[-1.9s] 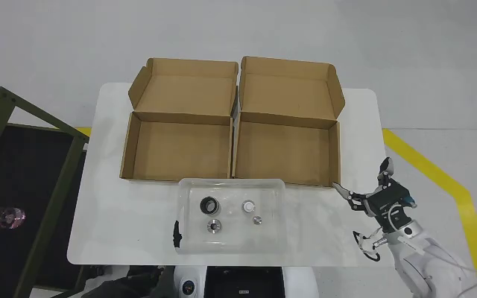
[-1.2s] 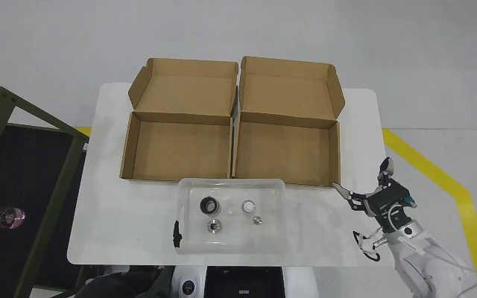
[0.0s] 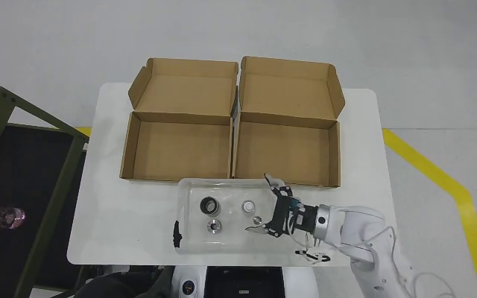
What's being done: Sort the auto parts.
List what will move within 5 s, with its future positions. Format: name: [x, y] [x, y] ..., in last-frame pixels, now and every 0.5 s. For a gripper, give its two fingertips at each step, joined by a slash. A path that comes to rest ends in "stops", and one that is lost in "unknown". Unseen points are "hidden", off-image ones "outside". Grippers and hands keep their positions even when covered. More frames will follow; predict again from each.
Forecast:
small white bottle: [249, 206] [249, 206] [249, 206] [241, 205] [235, 196] [236, 172] [249, 149] [254, 139] stops
robot's right gripper: [246, 233]/[261, 177] [242, 242]/[250, 188] [240, 236]/[246, 194] [235, 214]/[237, 200] [224, 207]/[227, 191] [227, 179]/[232, 162] [242, 151]/[249, 138] [248, 138]/[254, 128] [244, 143]/[256, 124] [243, 155]/[266, 111] [244, 206]/[256, 151]

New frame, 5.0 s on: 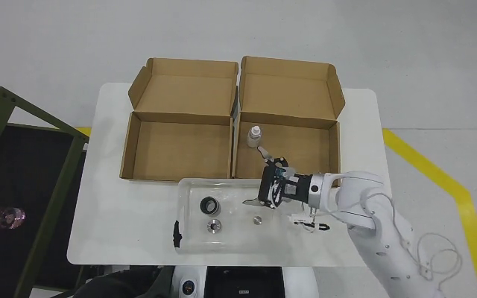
small silver metal fitting: [257, 221] hidden [257, 221] [257, 221] [256, 221] [246, 218] [234, 202] [235, 182] [251, 160] [262, 152] [271, 145]
robot's right gripper: [244, 206]/[256, 151] [249, 237]/[252, 182] [256, 245]/[251, 194] [258, 242]/[252, 196] [256, 229]/[252, 210] [245, 223]/[244, 216] [230, 209]/[230, 201] [231, 187]/[233, 179] [250, 162]/[252, 155] [264, 153]/[265, 146] [267, 149]/[268, 143]

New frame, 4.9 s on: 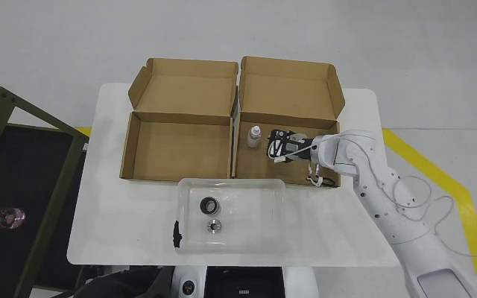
black cylindrical sleeve: [210, 206] [210, 206] [210, 206] [210, 206] [210, 206] [210, 206] [210, 206] [210, 206] [209, 206] [204, 205] [198, 197]
robot's right gripper: [267, 148]/[269, 142] [265, 151]/[267, 142] [261, 160]/[279, 118] [241, 189]/[260, 136] [215, 223]/[225, 166] [206, 235]/[210, 179] [200, 234]/[202, 191] [204, 224]/[206, 188] [203, 218]/[205, 192] [199, 216]/[200, 194] [193, 210]/[195, 186]

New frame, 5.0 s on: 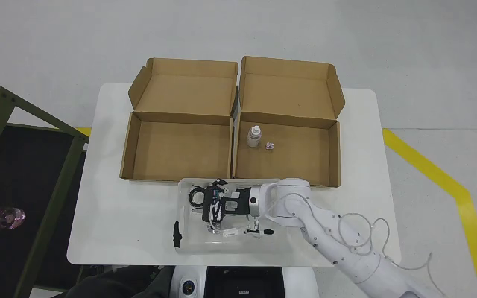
black cylindrical sleeve: [198, 197] [200, 174] [202, 155] [205, 147] [209, 139] [212, 137] hidden hidden [212, 137] stops
robot's right gripper: [193, 210]/[195, 186] [191, 191]/[195, 165] [193, 162]/[200, 138] [196, 147]/[204, 126] [200, 146]/[207, 127] [202, 146]/[209, 128] [195, 150]/[209, 108] [182, 171]/[193, 124] [188, 222]/[191, 166] [199, 239]/[198, 190] [208, 245]/[206, 203]

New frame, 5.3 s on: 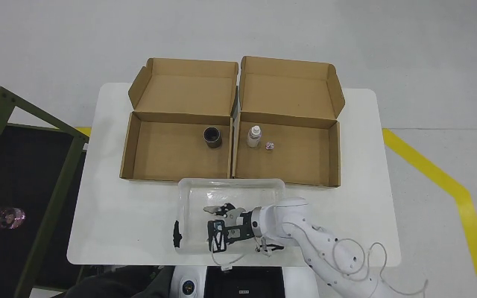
silver metal bushing: [214, 226] [211, 223] [204, 214] [196, 197] [196, 183] [202, 175] [208, 166] [203, 161] [198, 155] [200, 156] [202, 158]
robot's right gripper: [209, 242]/[207, 208] [209, 235]/[208, 219] [199, 221]/[199, 207] [187, 207]/[188, 190] [190, 189]/[192, 171] [194, 184]/[197, 164] [197, 176]/[201, 157] [190, 165]/[194, 147] [190, 162]/[193, 147] [193, 163]/[195, 149] [194, 165]/[195, 152]

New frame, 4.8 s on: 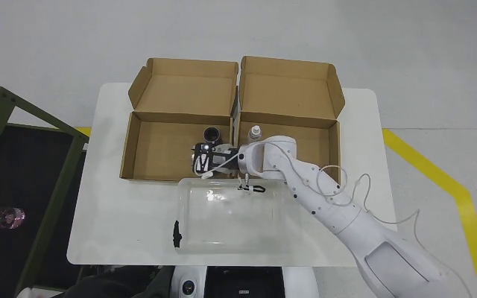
robot's right gripper: [193, 165]/[194, 152] [196, 165]/[197, 152] [199, 167]/[199, 154] [196, 168]/[197, 148] [185, 153]/[189, 132] [201, 172]/[208, 147] [239, 180]/[252, 155] [281, 186]/[306, 158] [312, 193]/[353, 160] [316, 197]/[358, 165] [316, 197]/[358, 165]

